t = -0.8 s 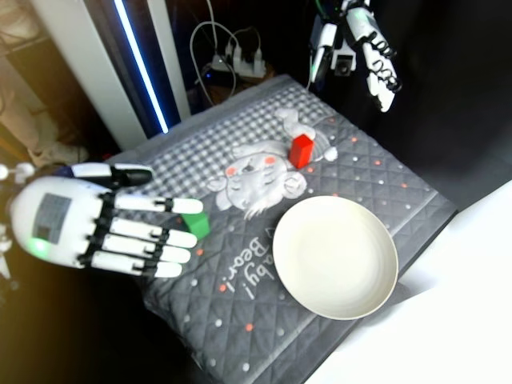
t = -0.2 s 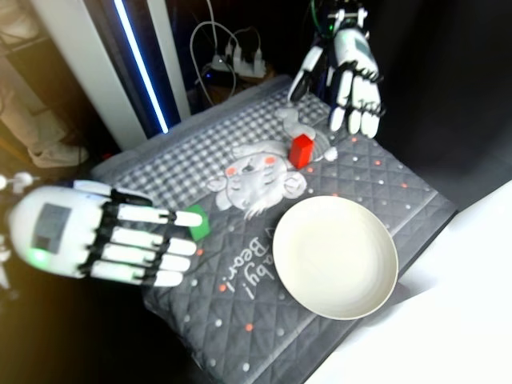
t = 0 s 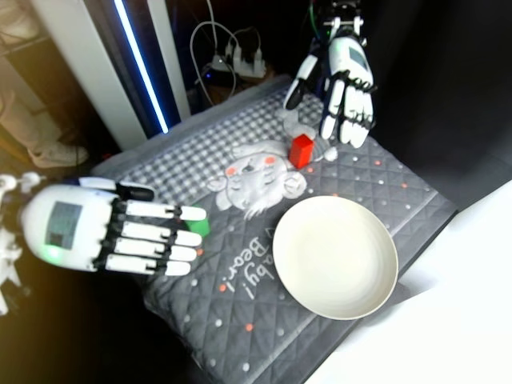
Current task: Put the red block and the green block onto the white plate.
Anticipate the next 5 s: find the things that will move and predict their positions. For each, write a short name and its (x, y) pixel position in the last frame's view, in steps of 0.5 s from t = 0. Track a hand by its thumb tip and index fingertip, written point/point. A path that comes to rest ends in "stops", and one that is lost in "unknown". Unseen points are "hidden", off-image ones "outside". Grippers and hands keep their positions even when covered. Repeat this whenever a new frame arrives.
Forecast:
red block: (301, 151) (301, 151) (301, 151) (301, 151) (301, 151) (301, 151) (296, 148) (309, 152) (326, 178) (339, 216) (345, 223)
left robot hand: (154, 194)/(206, 214) (157, 197)/(208, 219) (166, 193)/(222, 211) (176, 189)/(236, 202) (180, 193)/(235, 208) (182, 199)/(230, 218) (183, 206)/(218, 221) (226, 207)/(258, 217) (278, 220)/(311, 229) (307, 216)/(347, 226) (304, 178)/(354, 188)
right robot hand: (287, 108)/(325, 138) (278, 119)/(315, 155) (279, 117)/(318, 153) (281, 116)/(322, 150) (281, 123)/(313, 156) (282, 133)/(301, 165) (284, 139)/(291, 156) (298, 140)/(306, 153) (314, 166)/(329, 180) (321, 173)/(363, 192) (318, 126)/(391, 150)

